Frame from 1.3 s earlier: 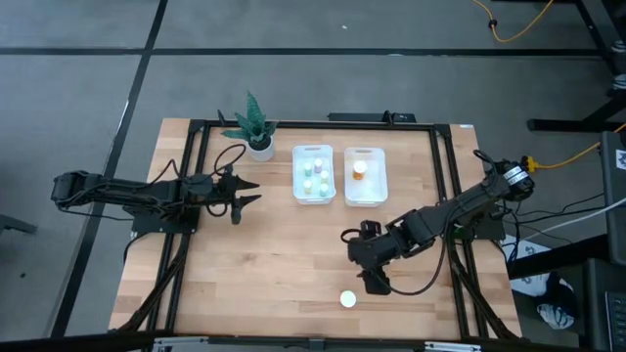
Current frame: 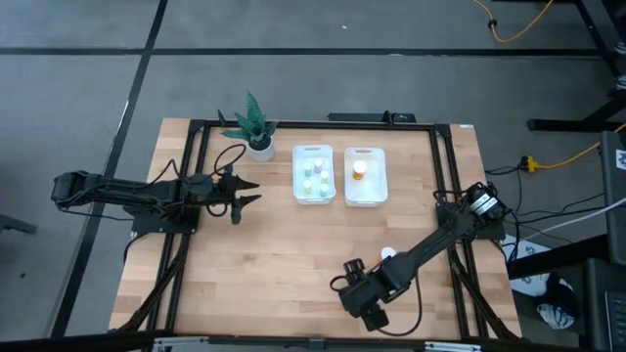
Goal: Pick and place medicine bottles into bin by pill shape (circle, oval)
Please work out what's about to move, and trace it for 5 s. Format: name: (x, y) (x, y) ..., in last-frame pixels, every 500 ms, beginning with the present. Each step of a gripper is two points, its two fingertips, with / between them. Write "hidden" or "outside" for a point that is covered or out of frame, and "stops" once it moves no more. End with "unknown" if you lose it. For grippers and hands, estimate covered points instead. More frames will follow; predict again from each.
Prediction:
robot's right gripper: (357, 310)/(350, 291) (349, 311)/(342, 292) (347, 308)/(340, 289) (345, 305)/(341, 290) (341, 299)/(340, 283) (350, 245)/(351, 229) (372, 193)/(378, 180) (369, 185)/(374, 174) (368, 179)/(374, 169) (365, 173)/(371, 163) (365, 173)/(372, 162)

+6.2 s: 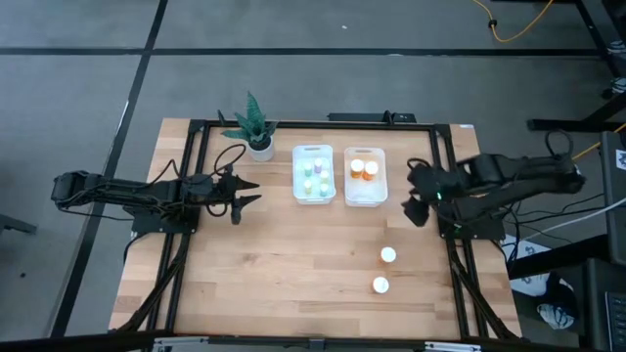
robot's right gripper: (402, 205)/(409, 194) (411, 235)/(418, 224) (407, 256)/(411, 243) (410, 261)/(414, 248) (403, 257)/(408, 240) (397, 268)/(394, 249) (386, 267)/(382, 247) (386, 265)/(383, 249) (377, 248)/(378, 235) (365, 199)/(372, 187) (363, 184)/(370, 173)

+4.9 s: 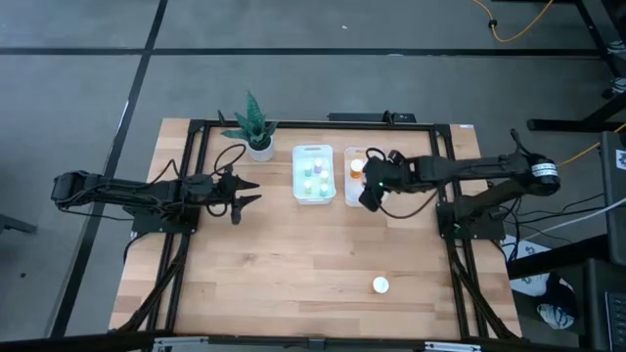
robot's right gripper: (364, 184)/(372, 173) (354, 187)/(361, 177) (349, 186)/(357, 175) (357, 178)/(367, 167) (387, 222)/(394, 211) (404, 264)/(409, 250) (410, 294)/(416, 281) (405, 294)/(409, 281) (397, 290)/(403, 275) (398, 299)/(401, 278) (383, 296)/(382, 274)

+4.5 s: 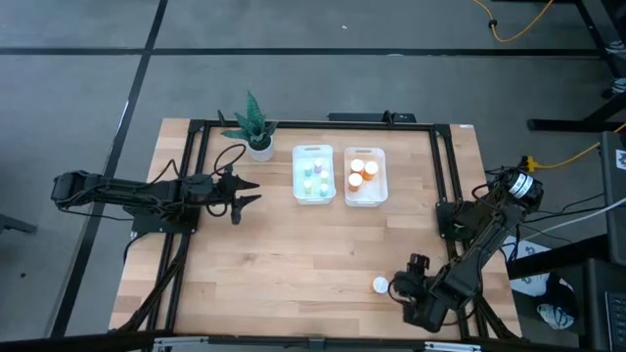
robot's right gripper: (398, 299)/(401, 278) (383, 296)/(382, 274) (378, 294)/(377, 273) (377, 295)/(377, 274) (379, 294)/(379, 277) (371, 266)/(374, 251) (379, 204)/(386, 191) (380, 189)/(388, 177) (372, 193)/(379, 183) stops

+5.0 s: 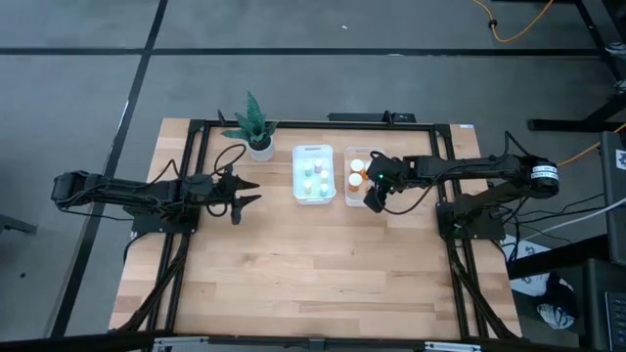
robot's right gripper: (368, 192)/(375, 182) (367, 191)/(374, 179) (366, 190)/(373, 178) (363, 192)/(371, 181) (361, 190)/(368, 179) (365, 191)/(372, 179) (363, 192)/(373, 177) (355, 183)/(365, 167) (337, 166)/(348, 150) stops

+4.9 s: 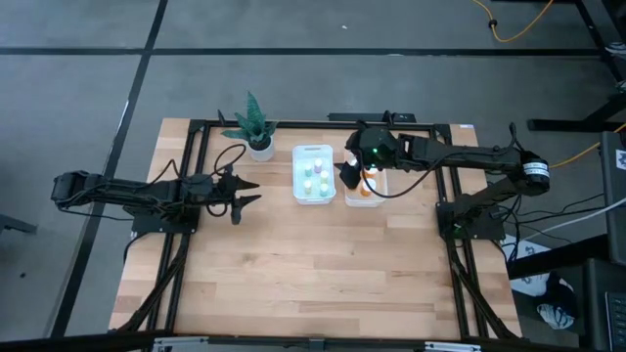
robot's right gripper: (335, 164)/(346, 148) (334, 164)/(346, 148) (356, 163)/(368, 145) (378, 180)/(386, 163) (379, 194)/(383, 177) (393, 192)/(396, 174) (398, 198)/(399, 177) (394, 206)/(393, 185) stops

